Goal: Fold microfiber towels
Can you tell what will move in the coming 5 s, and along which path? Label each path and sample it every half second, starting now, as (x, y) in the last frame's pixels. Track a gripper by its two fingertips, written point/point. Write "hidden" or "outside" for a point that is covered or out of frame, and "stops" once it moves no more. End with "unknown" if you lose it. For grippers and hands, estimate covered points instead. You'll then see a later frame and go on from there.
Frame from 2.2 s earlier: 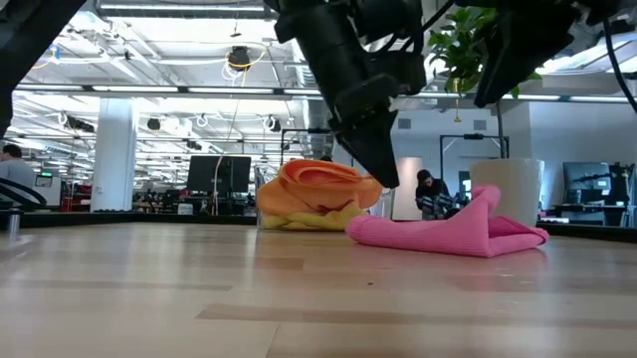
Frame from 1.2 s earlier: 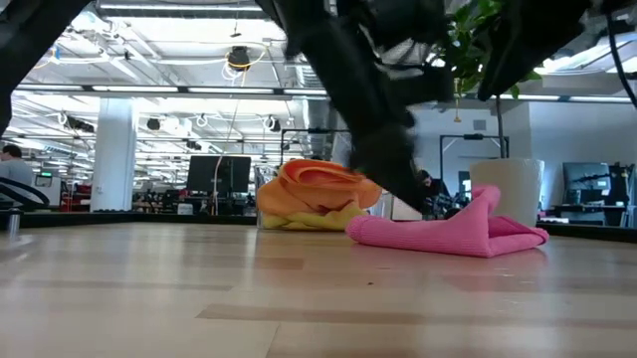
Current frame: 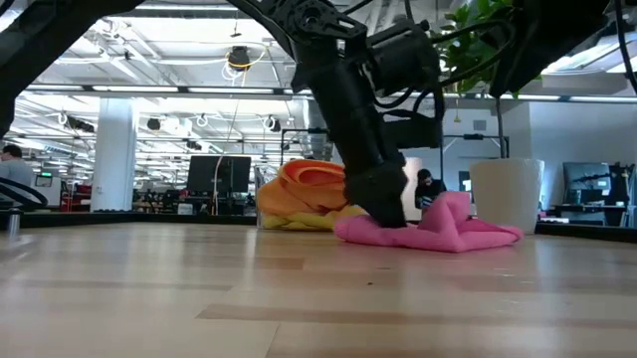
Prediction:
pink microfiber towel: (432, 229) (403, 220) (373, 211) (353, 193) (341, 165) (332, 156) (324, 160) (317, 164) stops
robot's left gripper: (394, 255)/(394, 255) (358, 219)/(358, 219) (350, 215)/(350, 215) (334, 162)/(334, 162) (325, 117)/(325, 117) (315, 113)/(315, 113) (315, 137)/(315, 137) (313, 149)/(313, 152) (302, 111)/(302, 116) (258, 39)/(257, 39) (186, 45)/(186, 45)
robot's right gripper: (511, 88)/(494, 94) (515, 91)/(496, 96) (517, 92)/(497, 96) (518, 93)/(498, 97) (518, 93)/(498, 97) (517, 93)/(498, 97) (516, 94)/(497, 98) (517, 94)/(497, 98) (502, 93)/(487, 94) (493, 15)/(493, 15) outside

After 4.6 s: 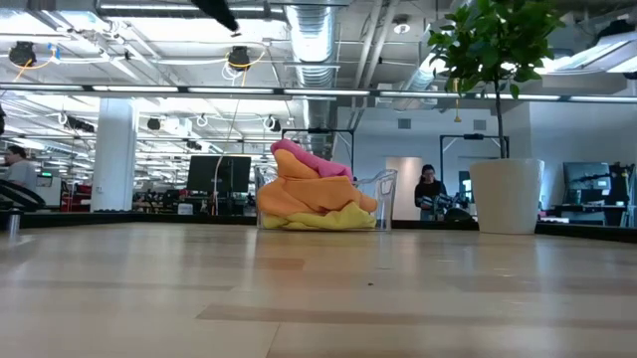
robot's left gripper: (241, 33)/(241, 33) (180, 49)/(180, 49) (152, 55)/(152, 55) (159, 87)/(159, 87) (161, 92)/(161, 92) stops
robot's right gripper: outside/(498, 0) outside (484, 14)/(483, 15) (497, 65)/(496, 66) (505, 74)/(503, 75) (507, 81)/(502, 84) stops

